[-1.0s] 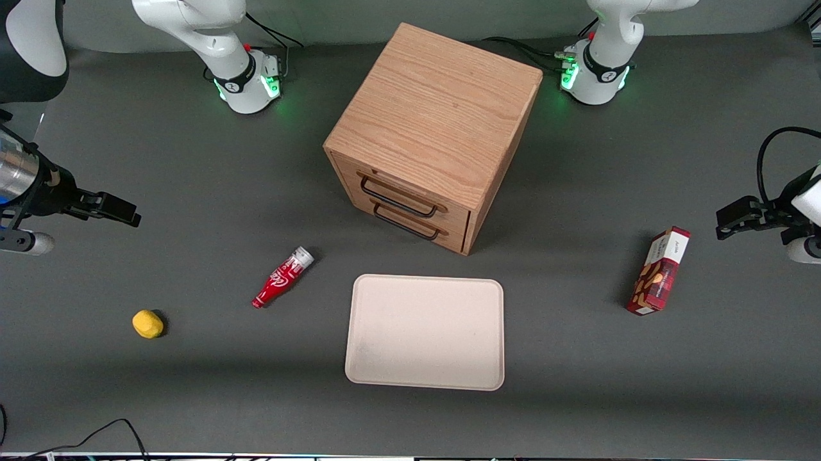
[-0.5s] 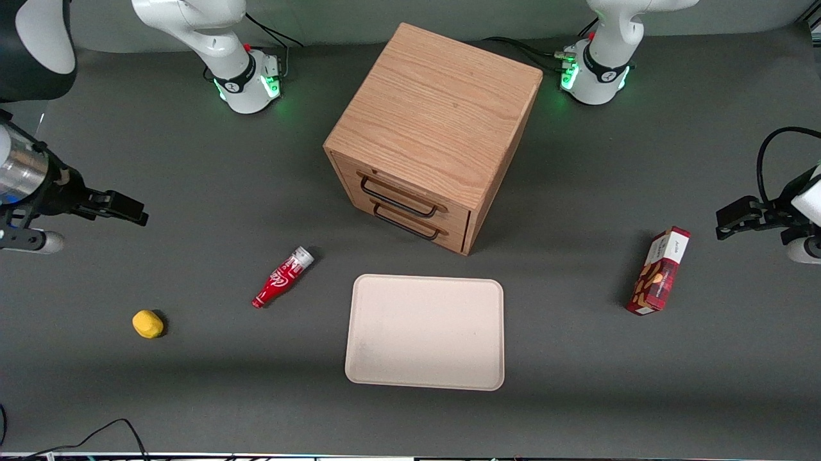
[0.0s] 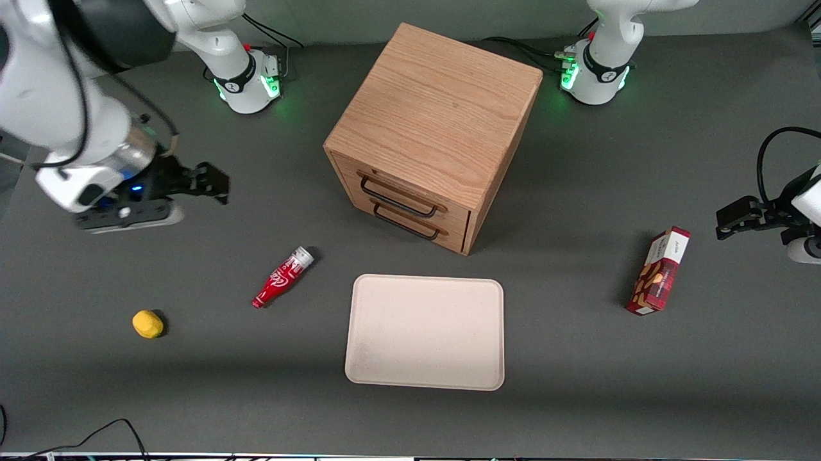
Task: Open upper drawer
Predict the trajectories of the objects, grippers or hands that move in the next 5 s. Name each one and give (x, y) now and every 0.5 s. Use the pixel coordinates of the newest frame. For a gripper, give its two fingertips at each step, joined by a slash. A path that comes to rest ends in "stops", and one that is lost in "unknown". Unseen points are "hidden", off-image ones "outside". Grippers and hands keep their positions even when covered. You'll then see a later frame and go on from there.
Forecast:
upper wooden drawer: (428, 138) (428, 138) (428, 138) (428, 138) (428, 138) (428, 138) (425, 146) (421, 154) (413, 169) (400, 193) (391, 211)
gripper: (175, 207)/(224, 200) (247, 208)/(292, 186) (327, 205)/(364, 176) (358, 226)/(386, 190) (369, 231)/(388, 192) (371, 236)/(387, 198) (375, 235)/(391, 198) (376, 241)/(392, 204) (357, 270)/(374, 232) (346, 296)/(363, 257) (332, 313)/(351, 274)

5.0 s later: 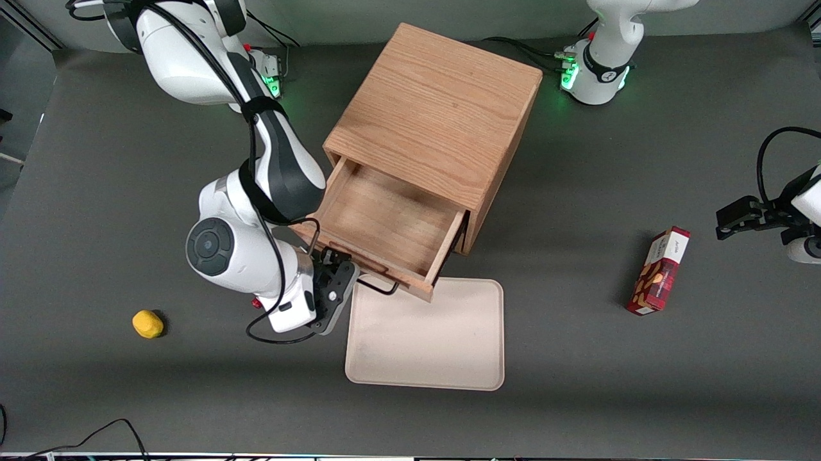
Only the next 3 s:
upper wooden drawer: (391, 211) (381, 232) stops
gripper: (332, 313)/(351, 274) (314, 335)/(338, 295) (316, 339)/(342, 299) (292, 308)/(328, 270) (192, 283)/(244, 260) (85, 273)/(142, 264) (63, 242)/(113, 242)

